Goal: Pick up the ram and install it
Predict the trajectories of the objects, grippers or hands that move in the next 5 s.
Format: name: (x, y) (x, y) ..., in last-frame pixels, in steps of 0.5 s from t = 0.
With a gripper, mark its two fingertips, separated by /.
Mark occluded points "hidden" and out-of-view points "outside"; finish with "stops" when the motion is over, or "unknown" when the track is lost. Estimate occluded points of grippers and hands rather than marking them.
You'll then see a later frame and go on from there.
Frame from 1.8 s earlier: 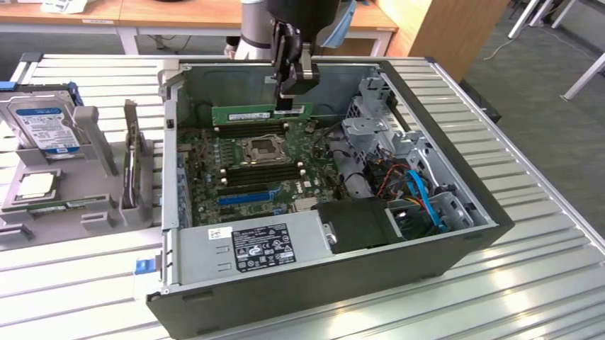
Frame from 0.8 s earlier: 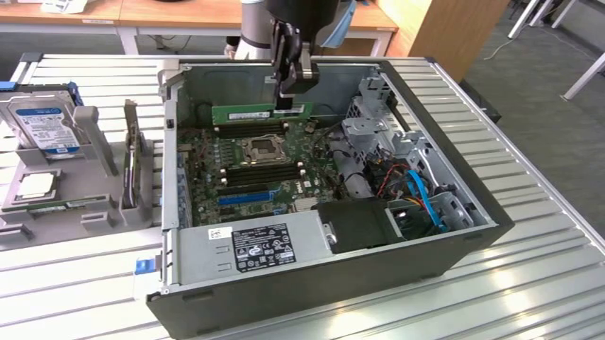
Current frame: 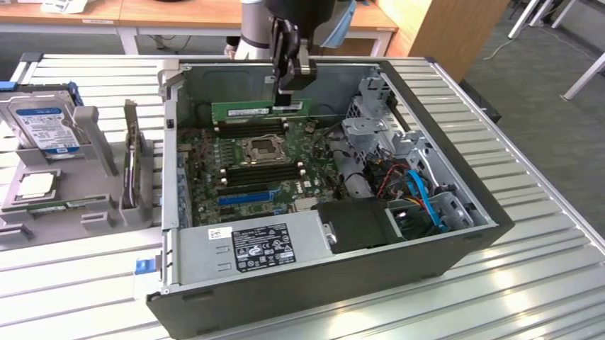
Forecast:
green RAM stick: (261, 110) (261, 109) (260, 107) (260, 105) (259, 102) (258, 99) stops
black robot gripper: (283, 106)/(282, 102) (282, 104)/(281, 100) (281, 102)/(280, 98) (281, 100)/(280, 96) (280, 98)/(279, 94) (279, 95)/(278, 92) stops

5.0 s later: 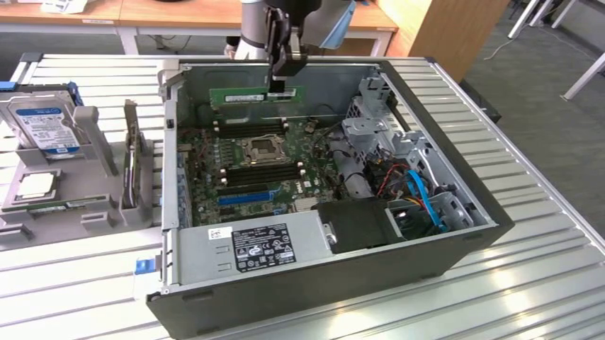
green RAM stick: (257, 96) (257, 99) (257, 102) (257, 105) (257, 107) (257, 110) (257, 112) (256, 114) (258, 115) (261, 115) (264, 115)
black robot gripper: (276, 93)/(275, 89) (276, 95)/(275, 92) (276, 98)/(275, 94) (276, 101)/(275, 97) (276, 103)/(275, 100) (276, 106)/(275, 102) (276, 108)/(275, 104) (275, 111)/(274, 107) (277, 111)/(276, 108) (280, 111)/(279, 108) (283, 111)/(282, 108)

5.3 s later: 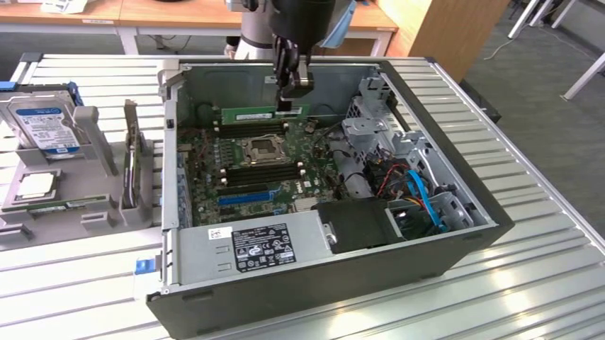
green RAM stick: (266, 115) (270, 115) (272, 115) (272, 116) (273, 117) (273, 119) (272, 121) (272, 123) stops
black robot gripper: (285, 111)/(284, 108) (289, 111)/(288, 108) (291, 111)/(290, 108) (292, 112)/(291, 108) (291, 113)/(290, 109) (291, 115)/(290, 111) (291, 117)/(290, 113) (291, 119)/(290, 115) stops

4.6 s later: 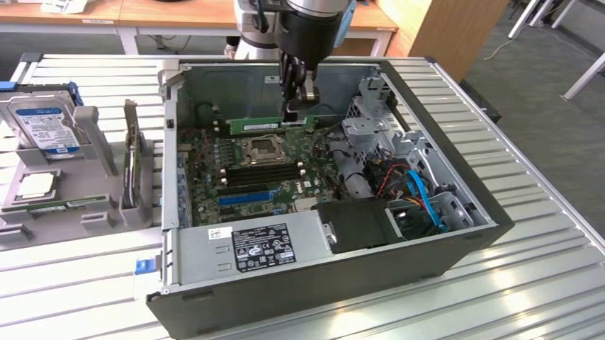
green RAM stick: (272, 126) (272, 126) (271, 128) (271, 129) (271, 131) (270, 132) (270, 134) (270, 135) (269, 137) stops
black robot gripper: (290, 122)/(289, 118) (290, 123)/(289, 119) (289, 124)/(288, 121) (289, 126)/(288, 122) (289, 127)/(288, 124) (288, 129)/(287, 125) (288, 130)/(287, 127) (288, 132)/(287, 128) (288, 134)/(287, 130) stops

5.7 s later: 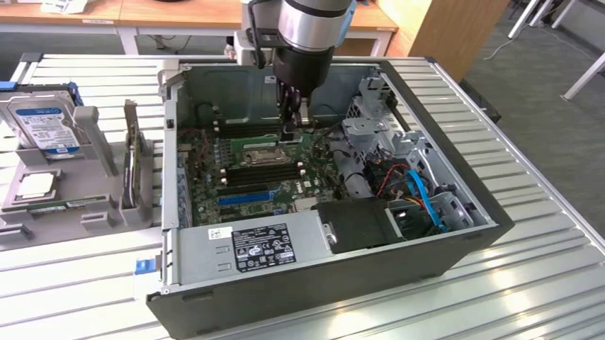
green RAM stick: (268, 144) (268, 147) (268, 149) (268, 151) (268, 154) (268, 156) stops
black robot gripper: (286, 141)/(285, 137) (286, 143)/(285, 139) (286, 145)/(285, 142) (285, 148)/(285, 144) (285, 150)/(285, 147) (285, 152)/(284, 148) stops

